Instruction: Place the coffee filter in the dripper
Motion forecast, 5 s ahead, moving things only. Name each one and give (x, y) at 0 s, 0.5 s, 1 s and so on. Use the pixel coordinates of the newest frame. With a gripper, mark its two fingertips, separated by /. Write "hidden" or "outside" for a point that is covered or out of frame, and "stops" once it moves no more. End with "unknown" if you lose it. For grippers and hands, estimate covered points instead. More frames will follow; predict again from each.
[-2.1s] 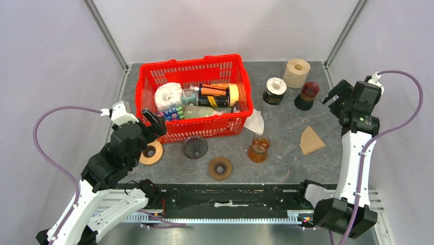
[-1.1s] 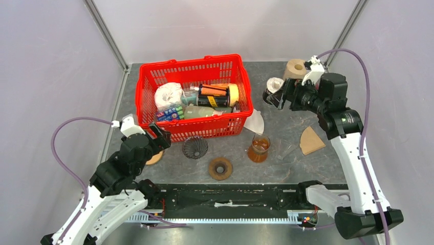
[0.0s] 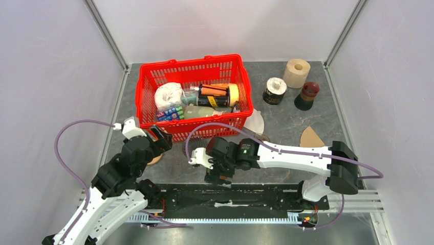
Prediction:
brown wooden ring holder: (220, 169) hidden hidden hidden hidden (262, 138) stops
robot's left gripper: (154, 143)/(170, 135) (154, 145)/(170, 137) (154, 145)/(170, 138) (154, 146)/(170, 138) (153, 146)/(169, 138) (153, 146)/(169, 138) (153, 146)/(169, 138) (153, 146)/(169, 138) (153, 146)/(169, 138) (161, 149)/(177, 142) (177, 151)/(187, 145)
robot's right gripper: (220, 183)/(221, 163) (220, 184)/(221, 166) (220, 182)/(221, 168) (218, 176)/(219, 170) (227, 157)/(231, 151) (256, 138)/(262, 135) (254, 141)/(260, 138) (250, 142)/(258, 139) (248, 141)/(267, 134) (256, 134)/(276, 129) (265, 129)/(287, 128)

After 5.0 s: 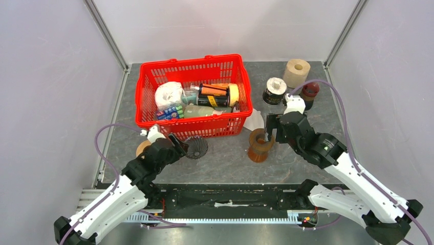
ribbed glass dripper: (195, 147) (195, 147) (196, 148) (201, 150) (231, 142) (261, 128) (263, 130) (262, 133) (261, 134) stops
robot's left gripper: (177, 151)/(187, 145) (184, 152)/(189, 149) (185, 151)/(186, 150) (193, 150)/(193, 150) (223, 137)/(224, 137) (254, 123)/(255, 123) (255, 127)/(256, 127) (254, 129)/(255, 129) (253, 130)/(253, 130) (250, 133)/(250, 133) (249, 133)/(249, 133)
robot's right gripper: (266, 129)/(287, 128) (268, 127)/(290, 127) (270, 127)/(292, 127) (262, 133)/(282, 131) (274, 127)/(295, 126) (284, 122)/(307, 126) (282, 122)/(305, 125) (271, 129)/(290, 130) (269, 128)/(278, 129) (268, 132)/(268, 132) (268, 133)/(268, 133)

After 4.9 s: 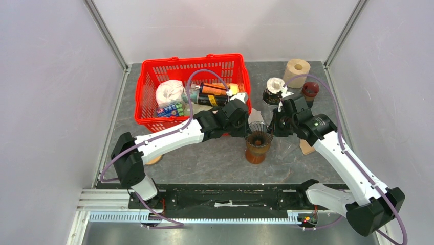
robot's left gripper: (249, 133)/(250, 133) (246, 132)/(247, 132) (246, 133)/(246, 133) (246, 134)/(247, 134) (246, 132)/(247, 132) (247, 135)/(252, 134) (246, 134)/(264, 134) (225, 123)/(244, 123) (175, 140)/(193, 137) (169, 144)/(185, 140) (172, 143)/(188, 140)
robot's right gripper: (268, 132)/(268, 132) (265, 132)/(265, 132) (264, 133)/(264, 133) (265, 133)/(265, 133) (265, 132)/(265, 132) (267, 133)/(268, 133) (265, 130)/(276, 132) (267, 117)/(288, 120) (269, 106)/(287, 112) (257, 113)/(274, 116) (252, 119)/(268, 119)

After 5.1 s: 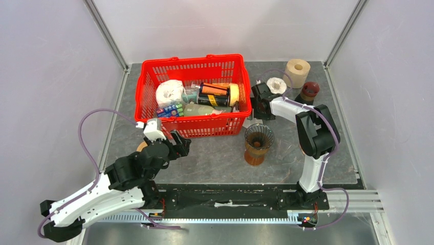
white paper coffee filter: (254, 122) (255, 121) (260, 114) (263, 107) (258, 114) (256, 121) (255, 123) (247, 130) (243, 134) stops
robot's left gripper: (173, 143)/(189, 140) (173, 143)/(190, 140) (175, 144)/(192, 140) (186, 140)/(202, 139) (223, 124)/(239, 126) (245, 123)/(255, 125) (254, 125)/(254, 125) (243, 128)/(243, 128) (240, 132)/(240, 132) (242, 138)/(242, 138) (240, 128)/(240, 128)
robot's right gripper: (252, 119)/(268, 118) (256, 116)/(263, 117) (263, 118)/(263, 118) (273, 99)/(273, 99) (254, 116)/(254, 116) (254, 119)/(254, 119) (252, 119)/(259, 117) (260, 120)/(278, 120) (259, 126)/(276, 123) (251, 125)/(267, 120) (250, 131)/(262, 123)

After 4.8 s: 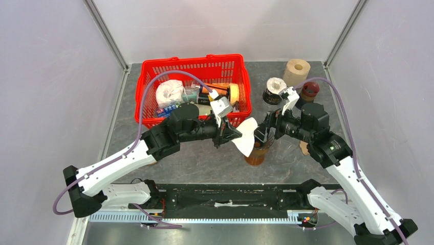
robot's left gripper: (241, 134)/(241, 134) (239, 123)/(239, 123) (240, 128)/(240, 128) (241, 130)/(241, 130) stops
robot's right gripper: (249, 129)/(262, 121) (248, 133)/(260, 124) (256, 128)/(271, 121) (259, 123)/(276, 117) (256, 123)/(271, 115) (255, 125)/(269, 116) (256, 125)/(270, 116) (255, 127)/(269, 119) (256, 129)/(269, 121) (258, 125)/(274, 119) (257, 126)/(273, 120)

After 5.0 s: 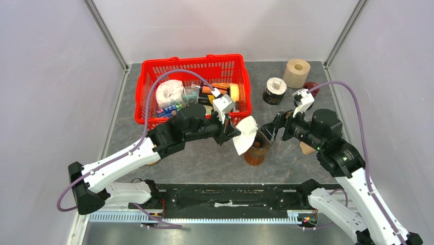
white paper coffee filter: (245, 135) (245, 135) (245, 138) (246, 140) (248, 137) (252, 129) (257, 121) (261, 118) (263, 116) stops
robot's left gripper: (240, 132)/(240, 132) (240, 132)/(240, 132) (241, 135)/(241, 135) (241, 137)/(241, 137) (242, 137)/(242, 137) (241, 133)/(242, 136) (225, 118)/(238, 128) (247, 105)/(264, 110) (247, 104)/(262, 106) (249, 104)/(261, 105) (247, 107)/(252, 107)
robot's right gripper: (258, 126)/(273, 120) (256, 128)/(271, 121) (253, 127)/(266, 119) (250, 136)/(261, 127) (247, 136)/(251, 130) (247, 133)/(247, 133) (260, 120)/(260, 120) (264, 114)/(264, 114) (263, 113)/(263, 113) (263, 110)/(263, 110) (267, 109)/(267, 109)

